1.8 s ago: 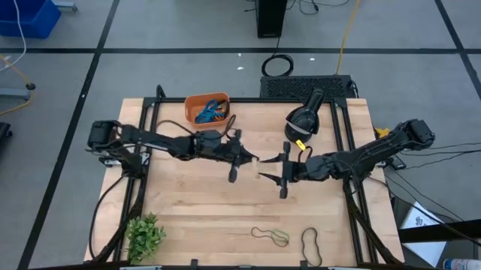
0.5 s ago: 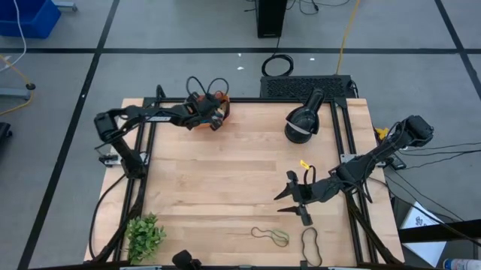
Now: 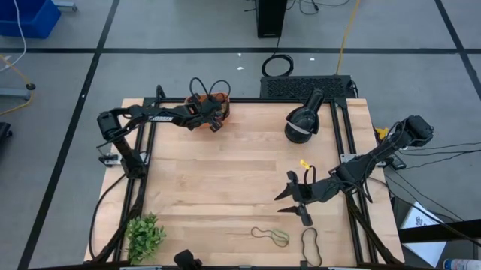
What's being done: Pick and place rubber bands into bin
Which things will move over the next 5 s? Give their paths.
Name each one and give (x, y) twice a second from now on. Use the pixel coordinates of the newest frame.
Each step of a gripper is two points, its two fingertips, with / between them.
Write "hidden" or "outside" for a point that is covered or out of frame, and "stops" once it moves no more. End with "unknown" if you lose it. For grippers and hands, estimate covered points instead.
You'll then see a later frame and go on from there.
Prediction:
black rubber band: (311, 247) (311, 247) (311, 247) (311, 247) (311, 246) (311, 244) (303, 228) (274, 193) (255, 188) (244, 184) (241, 182)
robot's left gripper: (211, 108)/(212, 109) (210, 107)/(214, 111) (210, 106)/(216, 114) (210, 106)/(216, 114) (210, 106)/(216, 114) (210, 106)/(216, 114) (212, 102)/(219, 110) (236, 127)/(239, 137) (244, 162)/(242, 173) (245, 169)/(242, 181) (246, 167)/(244, 176)
robot's right gripper: (277, 210)/(275, 200) (278, 211)/(275, 200) (285, 208)/(283, 197) (303, 226)/(302, 217) (309, 232)/(309, 224) (308, 227)/(308, 227) (295, 207)/(295, 207) (270, 183)/(270, 183) (251, 172)/(251, 172) (238, 168)/(238, 168) (237, 167)/(237, 167)

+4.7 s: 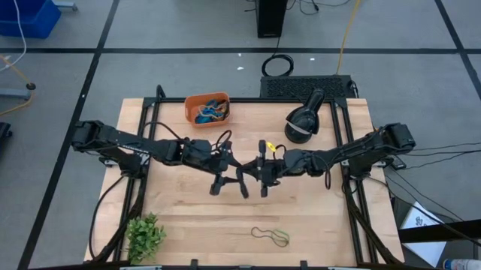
black rubber band: (242, 183) (241, 181) (240, 180) (231, 160) (217, 129) (209, 110) hidden hidden hidden hidden hidden
robot's left gripper: (246, 169)/(243, 181) (245, 169)/(245, 173) (245, 166)/(245, 167) (234, 135)/(234, 135) (213, 97)/(213, 97) (207, 97)/(208, 98) (207, 109)/(208, 109) (206, 108)/(208, 110) (206, 107)/(213, 114) (208, 105)/(216, 113) (213, 111)/(220, 120)
robot's right gripper: (237, 167)/(237, 167) (237, 168)/(237, 167) (238, 175)/(238, 171) (244, 176)/(246, 166) (250, 183)/(250, 172) (251, 183)/(251, 172) (251, 183)/(252, 173) (252, 186)/(253, 176) (258, 202)/(257, 191) (267, 216)/(265, 207) (274, 226)/(273, 217)

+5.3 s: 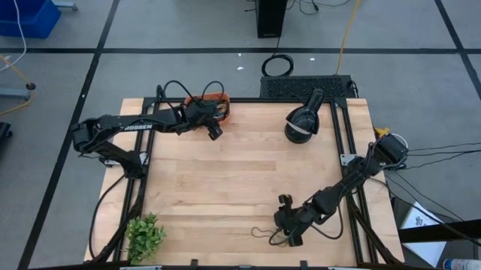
green rubber band: (280, 236) (280, 236) (280, 236) (278, 231) (270, 206) (261, 178) (262, 170) (263, 171) (261, 169) (260, 167) hidden
robot's left gripper: (213, 110)/(220, 120) (213, 110)/(220, 120) (213, 110)/(220, 120) (213, 110)/(220, 120) (216, 114)/(223, 122) (248, 138)/(248, 149) (260, 165)/(259, 177) (264, 170)/(262, 180) (264, 171)/(264, 172) (262, 168)/(262, 169) (234, 128)/(235, 129)
robot's right gripper: (276, 230)/(274, 221) (274, 234)/(272, 226) (276, 232)/(275, 228) (275, 231)/(275, 231) (269, 203)/(269, 203) (260, 169)/(260, 169) (262, 165)/(262, 165) (262, 165)/(262, 165) (262, 165)/(262, 165) (261, 167)/(262, 161) (262, 189)/(262, 178)

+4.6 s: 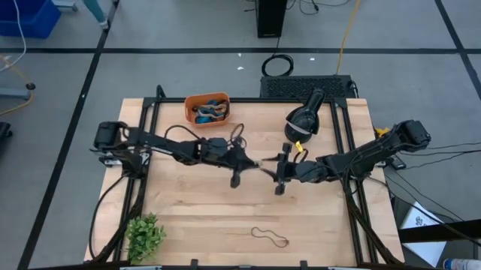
brown rubber band: (270, 237) (270, 237) (270, 237) (270, 237) (270, 237) (270, 237) (270, 237) (270, 237) (270, 237) (266, 233) (256, 215)
robot's left gripper: (260, 165)/(260, 165) (228, 123)/(228, 123) (210, 109)/(211, 110) (209, 114)/(210, 115) (207, 112)/(212, 117) (206, 104)/(214, 111) (209, 106)/(217, 114) (212, 110)/(219, 118) (212, 110)/(219, 119) (212, 110)/(219, 119) (221, 112)/(227, 122)
robot's right gripper: (260, 169)/(262, 161) (262, 192)/(262, 181) (265, 193)/(265, 182) (269, 202)/(267, 192) (267, 200)/(266, 189) (263, 203)/(261, 193) (252, 230)/(249, 221) (255, 231)/(253, 223) (257, 230)/(256, 227) (255, 226)/(255, 226) (252, 204)/(252, 204)

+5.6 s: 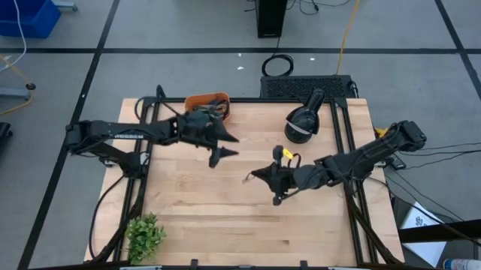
brown rubber band: (248, 178) (250, 174) (250, 174) (250, 173) hidden hidden hidden hidden hidden (214, 113) (214, 113)
robot's left gripper: (238, 140)/(238, 152) (250, 171)/(247, 184) (255, 172)/(254, 183) (255, 176)/(255, 176) (253, 171)/(253, 171) (231, 119)/(231, 119) (211, 96)/(211, 96) (211, 104)/(212, 105) (211, 108)/(212, 109) (208, 104)/(213, 109) (212, 112)/(217, 120)
robot's right gripper: (253, 172)/(253, 172) (252, 164)/(252, 164) (252, 164)/(252, 164) (252, 164)/(252, 164) (257, 163)/(259, 154) (269, 174)/(272, 162) (272, 177)/(275, 166) (274, 175)/(278, 165) (278, 173)/(281, 162) (279, 179)/(282, 167) (287, 181)/(287, 169)

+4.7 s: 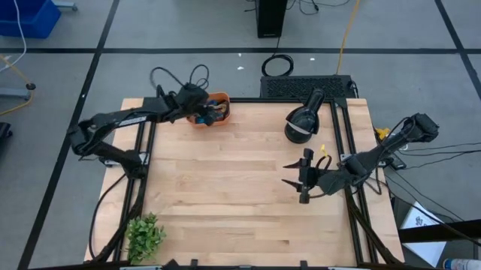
robot's left gripper: (207, 102)/(213, 107) (210, 132)/(212, 141) (197, 154)/(195, 164) (186, 153)/(185, 163) stops
robot's right gripper: (282, 178)/(283, 167) (292, 178)/(291, 167) (298, 175)/(296, 164) (300, 170)/(299, 159) stops

